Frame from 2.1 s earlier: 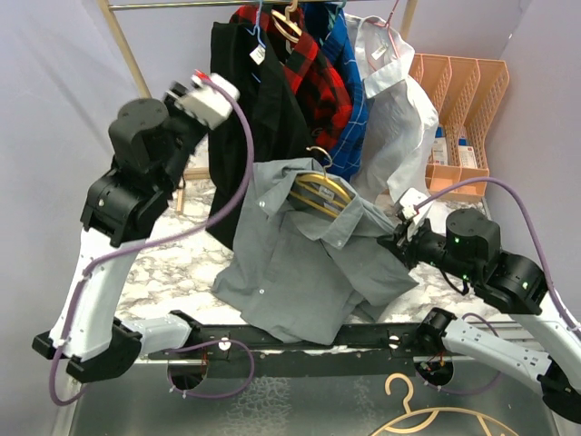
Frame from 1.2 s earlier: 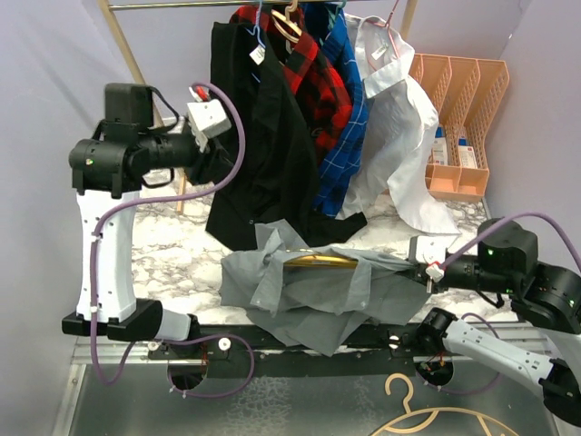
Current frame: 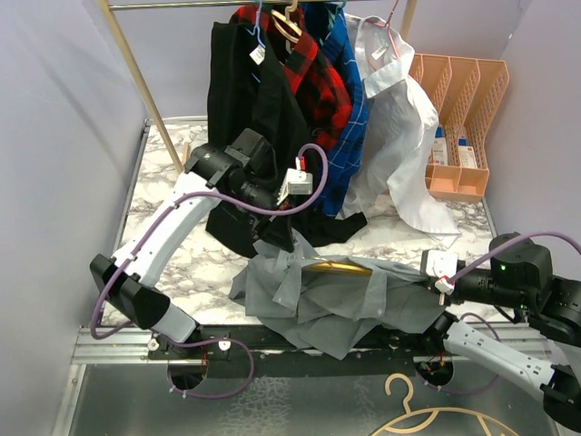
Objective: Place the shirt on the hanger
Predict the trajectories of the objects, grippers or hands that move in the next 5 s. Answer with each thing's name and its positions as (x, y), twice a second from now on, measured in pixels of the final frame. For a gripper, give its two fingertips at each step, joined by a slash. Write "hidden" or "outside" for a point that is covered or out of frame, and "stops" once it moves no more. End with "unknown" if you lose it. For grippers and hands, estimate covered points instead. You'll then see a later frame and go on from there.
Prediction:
grey button-up shirt: (333, 296) (332, 293) (340, 285) (354, 283) (365, 288) (370, 288) (366, 283) (359, 283) (344, 285) (319, 261) (289, 232)
yellow hanger with metal hook: (335, 268) (332, 261) (357, 266) (396, 275) (403, 269) (399, 260) (383, 247) (369, 240) (334, 234) (303, 203) (278, 173)
robot's left gripper: (294, 249)/(294, 249) (262, 238)/(262, 239) (251, 224)/(254, 239) (236, 221)/(237, 236) (261, 225)/(259, 246) (290, 252)/(280, 270) (287, 254)/(287, 254) (240, 220)/(240, 220) (206, 165)/(218, 189) (106, 137)/(145, 153) (85, 137)/(127, 143)
robot's right gripper: (407, 277)/(407, 276) (405, 268)/(405, 266) (411, 263)/(411, 262) (455, 277)/(456, 276) (472, 289)/(473, 287) (460, 277)/(460, 276) (452, 273)/(452, 272) (464, 275)/(465, 274) (407, 259)/(408, 258) (343, 202)/(343, 201) (334, 191)/(334, 190)

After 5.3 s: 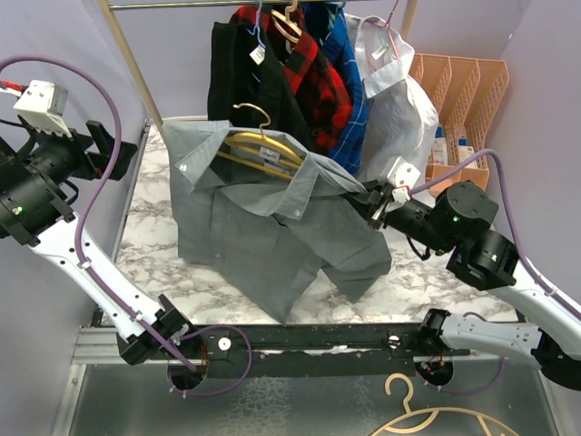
grey button-up shirt: (271, 213) (274, 218) (277, 225) (278, 229) (278, 228) (280, 227) (280, 229) (280, 232) (295, 208) (323, 226) (342, 250)
yellow hanger with metal hook: (262, 154) (266, 158) (267, 165) (267, 169) (268, 167) (273, 167) (272, 164) (271, 158) (304, 139) (327, 170) (340, 198)
robot's left gripper: (93, 136)/(133, 144) (121, 165)/(152, 171) (173, 161)/(191, 179) (183, 168)/(183, 168) (186, 168)/(186, 168) (181, 165)/(182, 165) (188, 171)/(188, 171) (221, 213)/(221, 213) (197, 171)/(217, 197) (203, 143)/(219, 180) (234, 169)/(240, 204)
robot's right gripper: (337, 185)/(337, 184) (344, 184)/(344, 183) (340, 199)/(340, 198) (332, 201)/(333, 200) (334, 201)/(335, 200) (350, 195)/(350, 194) (339, 190)/(339, 189) (341, 184)/(342, 183) (357, 180)/(358, 180) (385, 218)/(385, 217) (412, 228)/(413, 227)

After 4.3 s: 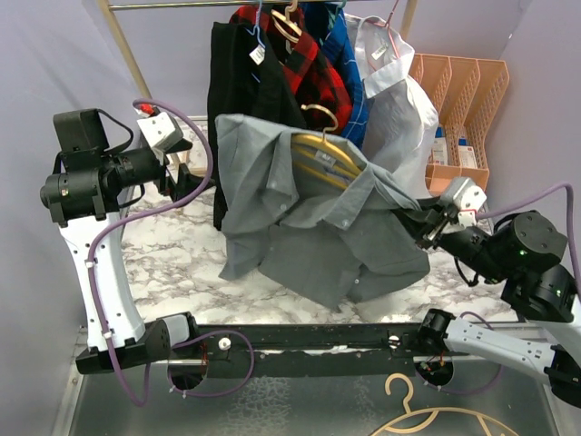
grey button-up shirt: (316, 216) (334, 240) (344, 255) (344, 261) (341, 262) (322, 250) (271, 205) (220, 160) stops
yellow hanger with metal hook: (321, 159) (335, 187) (339, 205) (335, 212) (332, 211) (309, 193) (250, 126) (191, 59) (195, 55) (198, 52) (199, 52)
robot's left gripper: (194, 145)/(215, 180) (221, 153)/(230, 188) (238, 180)/(242, 216) (242, 193)/(242, 194) (222, 196)/(222, 196) (199, 166)/(207, 188) (97, 106)/(147, 119) outside outside outside/(15, 113) outside/(22, 115)
robot's right gripper: (383, 199)/(384, 198) (403, 229)/(404, 228) (407, 232)/(408, 231) (404, 239)/(405, 238) (406, 235)/(407, 234) (384, 220)/(385, 219) (309, 169)/(310, 168) (245, 111)/(246, 111) (244, 102)/(245, 102) (239, 106)/(240, 106) (235, 127)/(267, 111)

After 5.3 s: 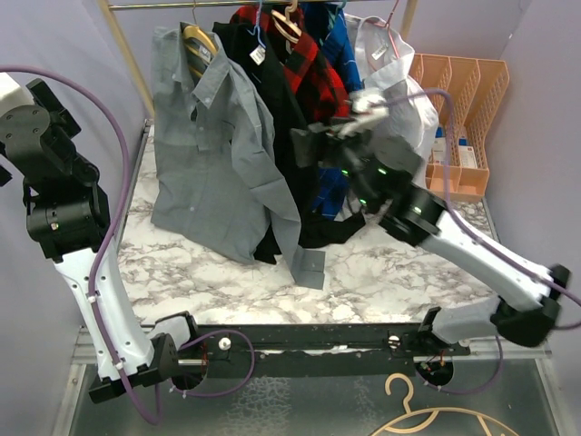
robot's left gripper: outside/(30, 113) (21, 144)/(69, 118) (112, 152)/(149, 142) (93, 144)/(135, 133) (94, 144)/(135, 133) (94, 144)/(135, 133) (94, 144)/(135, 133) (94, 144)/(135, 133) (94, 144)/(135, 134) (88, 147)/(122, 136) (70, 149)/(100, 136)
robot's right gripper: (293, 129)/(330, 118) (396, 186)/(436, 171) (405, 218)/(445, 207) (412, 222)/(452, 214) (408, 224)/(448, 214) stops

